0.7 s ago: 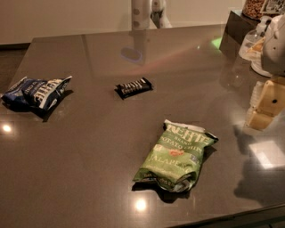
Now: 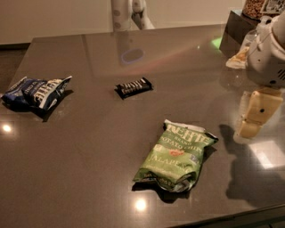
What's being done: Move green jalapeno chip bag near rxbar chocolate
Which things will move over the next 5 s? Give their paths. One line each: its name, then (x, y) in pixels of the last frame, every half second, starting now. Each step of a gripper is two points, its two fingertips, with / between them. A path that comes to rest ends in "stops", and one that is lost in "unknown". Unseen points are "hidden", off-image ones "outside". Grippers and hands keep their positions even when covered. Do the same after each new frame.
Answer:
green jalapeno chip bag: (175, 156) (175, 156) (175, 156) (175, 156) (173, 154) (171, 149) (173, 130) (173, 107) (171, 88) (163, 83) (159, 83)
robot gripper: (227, 65)/(238, 141) (201, 80)/(222, 156) (183, 93)/(209, 166) (171, 102)/(201, 173) (169, 114)/(193, 168) (172, 122)/(184, 155) (175, 107)/(181, 132) (176, 87)/(178, 107) (174, 73)/(174, 89) (168, 69)/(168, 85) (165, 69)/(165, 85)

